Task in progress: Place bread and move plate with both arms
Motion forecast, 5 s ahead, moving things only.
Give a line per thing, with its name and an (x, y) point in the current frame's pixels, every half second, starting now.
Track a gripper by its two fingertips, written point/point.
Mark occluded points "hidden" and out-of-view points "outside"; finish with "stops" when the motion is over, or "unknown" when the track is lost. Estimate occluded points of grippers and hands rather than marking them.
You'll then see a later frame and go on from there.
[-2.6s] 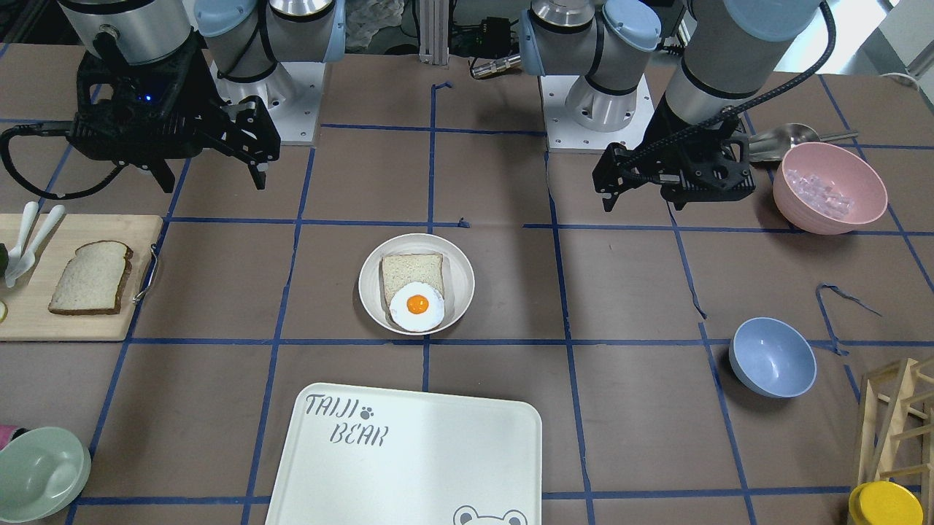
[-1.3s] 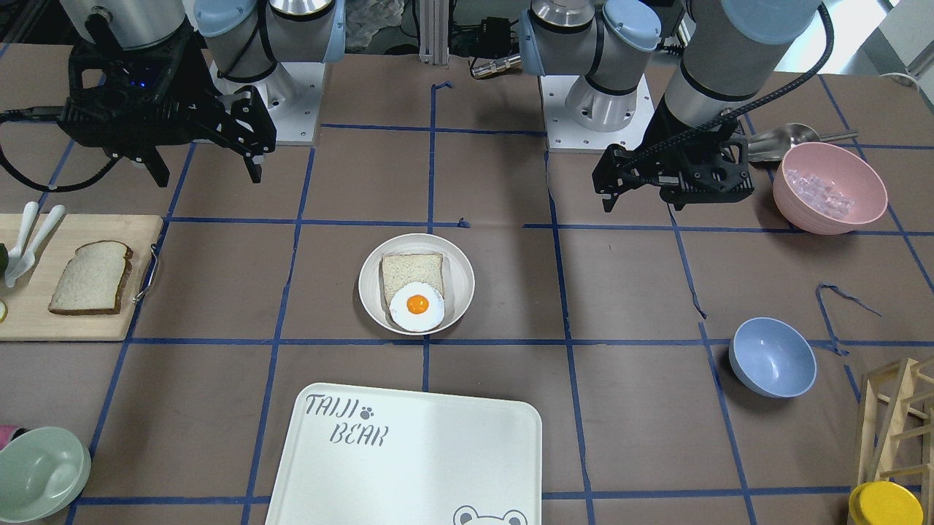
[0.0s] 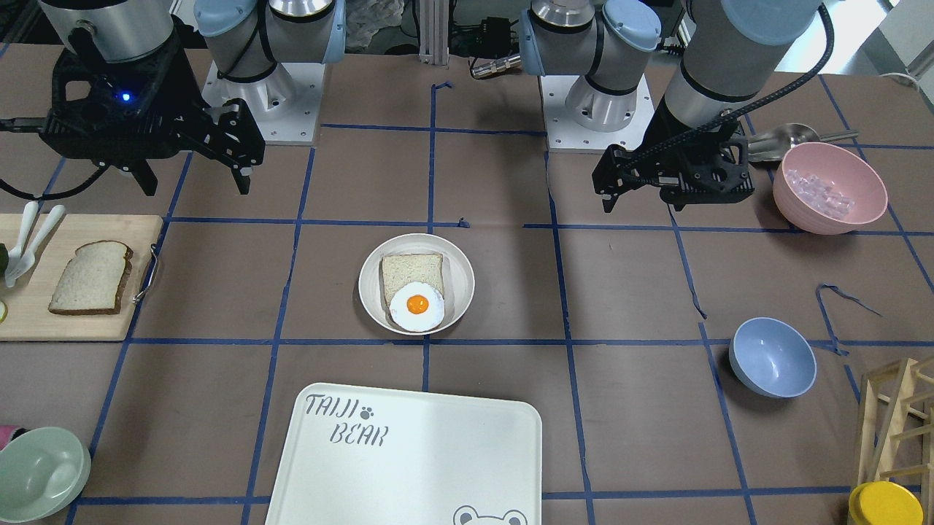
bread slice with dark crust: (91, 277) (91, 277) (91, 277) (91, 277) (91, 277) (91, 277) (91, 277) (91, 277) (91, 277) (92, 277) (110, 270)
robot's right gripper: (240, 189)/(156, 189) (188, 212)/(109, 204) (127, 254)/(51, 241) (122, 269)/(70, 261) (130, 272)/(93, 267) (132, 279)/(104, 276) (134, 275)/(111, 273) (129, 272)/(117, 271) (126, 271)/(123, 271) (118, 269)/(117, 269) (116, 244)/(115, 244)

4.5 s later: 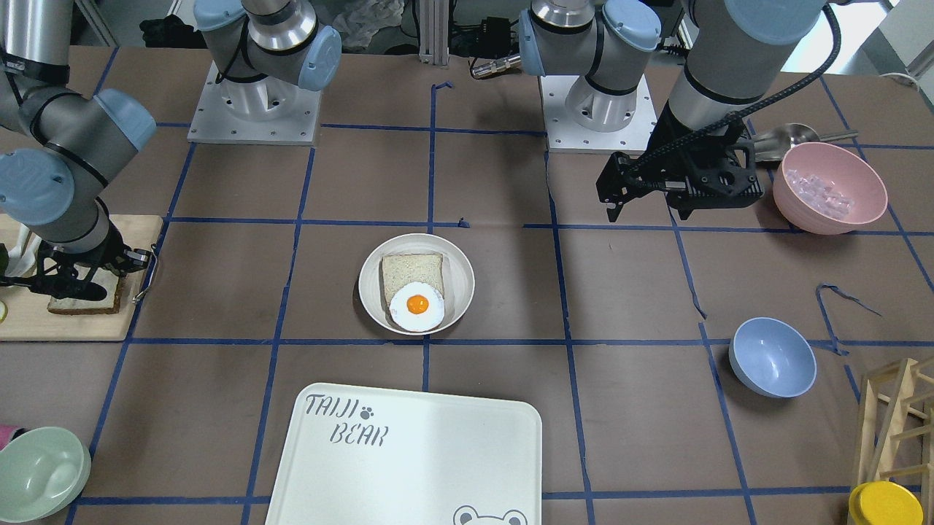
bread slice with dark crust: (91, 277) (109, 270) (149, 266) (244, 269) (340, 272) (383, 279) (394, 284) (399, 287) (404, 289) stops
robot's left gripper: (677, 216)/(613, 218) (677, 216)/(613, 218) (676, 217)/(613, 218) (676, 217)/(612, 219) (677, 217)/(613, 219) (677, 217)/(614, 218) (677, 217)/(614, 219) (677, 217)/(614, 219) (677, 219)/(614, 221) (666, 237)/(605, 239) (594, 284)/(536, 279)
robot's right gripper: (119, 269)/(119, 269) (115, 246)/(114, 246) (159, 234)/(158, 233) (303, 229)/(302, 228) (384, 238)/(383, 237) (411, 249)/(410, 249) (414, 254)/(414, 254) (432, 263)/(406, 261) (378, 259)/(315, 257) (286, 219)/(210, 220) (244, 214)/(165, 212)

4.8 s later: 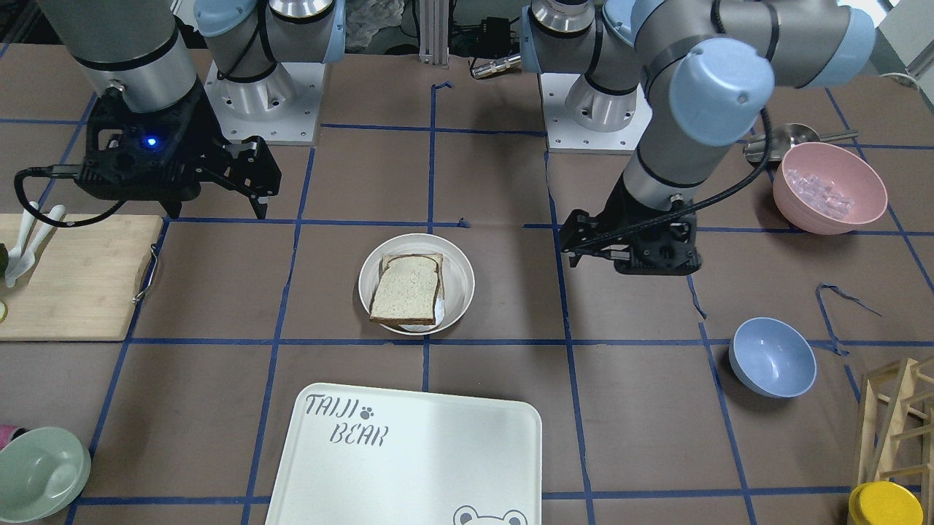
bread slice with dark crust: (406, 290) (406, 290) (406, 290) (406, 294) (406, 297) (406, 306) (404, 363) (403, 420) (401, 472) (398, 495) (398, 497)
round white plate: (416, 283) (416, 283) (416, 283) (416, 286) (416, 289) (416, 297) (417, 350) (418, 404) (418, 453) (414, 477) (414, 479)
pale bread slice: (412, 281) (412, 281) (412, 281) (412, 284) (412, 286) (412, 294) (413, 346) (414, 398) (413, 448) (408, 476) (407, 478)
fried egg: (417, 306) (417, 306) (417, 306) (418, 310) (419, 313) (421, 322) (423, 380) (426, 437) (426, 490) (420, 514) (419, 515)
robot's left gripper: (638, 261)/(578, 260) (561, 295)/(507, 289) (515, 302)/(465, 293) (492, 303)/(456, 296) (475, 302)/(471, 301) (470, 302)/(467, 302) (488, 317)/(486, 316) (500, 388)/(498, 387) (489, 469)/(486, 468) (484, 504)/(481, 504) (510, 503)/(479, 496)
robot's right gripper: (262, 213)/(184, 212) (238, 214)/(158, 213) (237, 214)/(157, 212) (239, 213)/(159, 212) stops

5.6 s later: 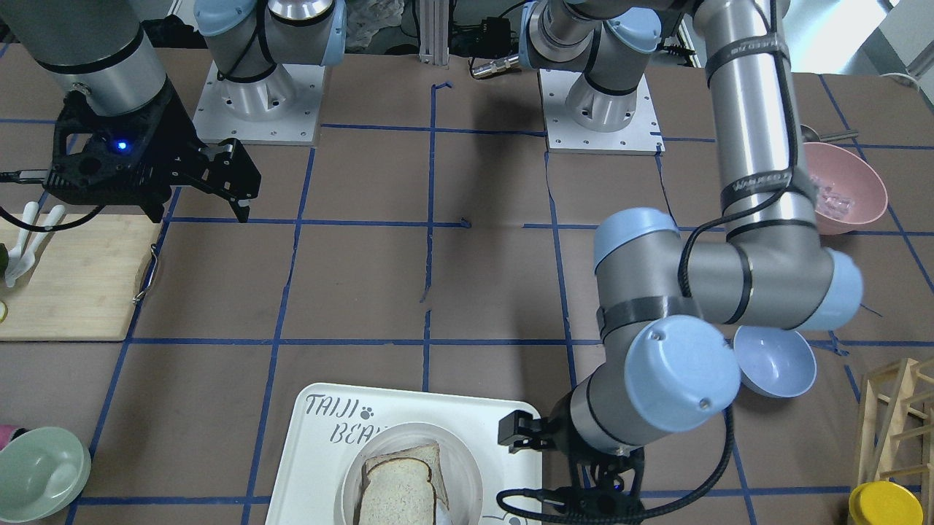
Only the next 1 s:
robot's left gripper: (626, 399)/(556, 391) (655, 273)/(588, 268) (660, 211)/(597, 212)

